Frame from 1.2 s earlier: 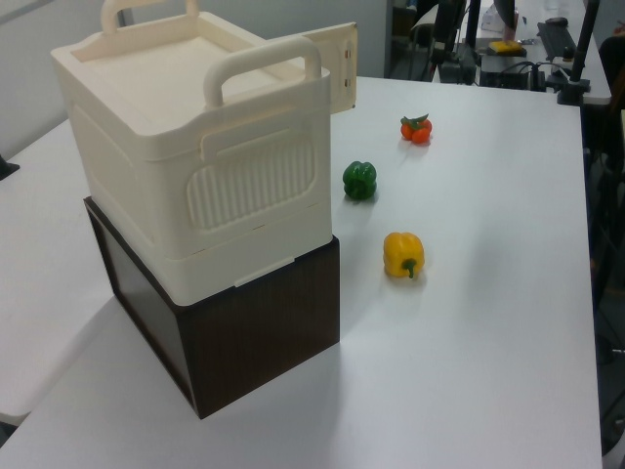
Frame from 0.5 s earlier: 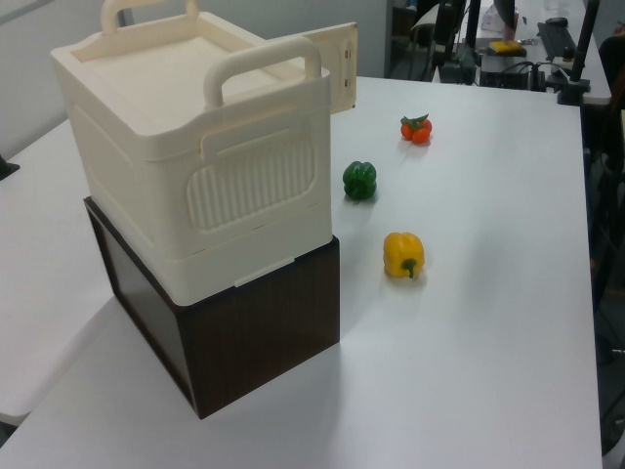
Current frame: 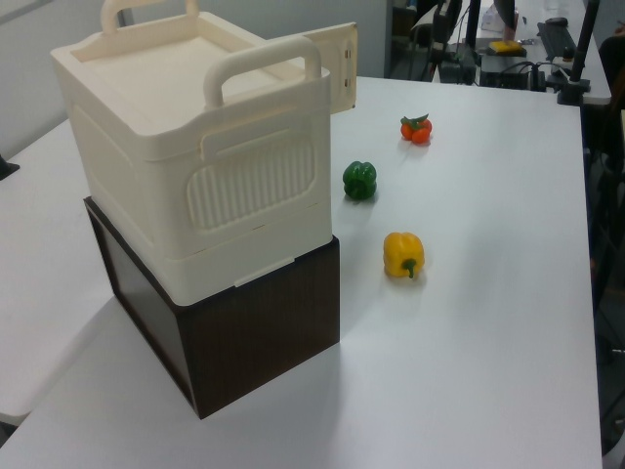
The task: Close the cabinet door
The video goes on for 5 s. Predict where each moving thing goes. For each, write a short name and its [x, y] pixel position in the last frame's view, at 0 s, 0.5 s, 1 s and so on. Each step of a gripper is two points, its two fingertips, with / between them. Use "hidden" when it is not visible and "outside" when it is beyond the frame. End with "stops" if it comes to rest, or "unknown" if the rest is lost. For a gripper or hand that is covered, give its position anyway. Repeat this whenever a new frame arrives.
cream plastic cabinet door: [312, 76] [312, 76] [312, 76] [315, 78] [322, 85] [321, 99] [315, 108] hidden hidden hidden hidden
black robot gripper: [435, 57]/[449, 47] [388, 23]/[398, 15] [352, 31]/[364, 23] [323, 48]/[334, 41] [306, 72]/[321, 66] [302, 99]/[318, 92] [302, 121]/[313, 110] [299, 131]/[303, 117] [296, 132]/[300, 118] [312, 133]/[319, 120] [361, 122]/[377, 113]

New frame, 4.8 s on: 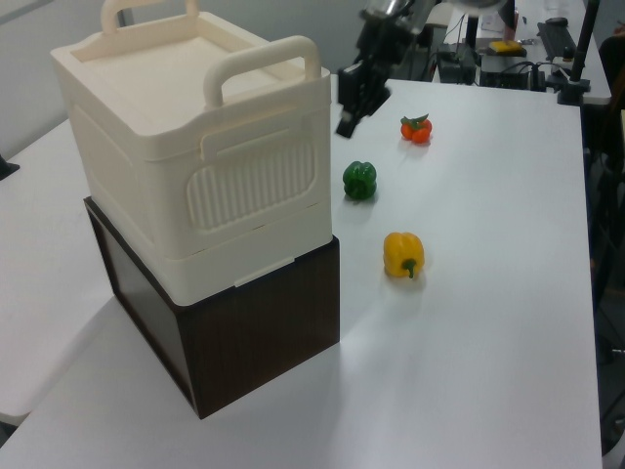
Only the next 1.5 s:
black robot gripper: [343, 134]/[355, 122] [397, 100]/[418, 96] [432, 73]/[457, 66] [440, 62]/[466, 57]

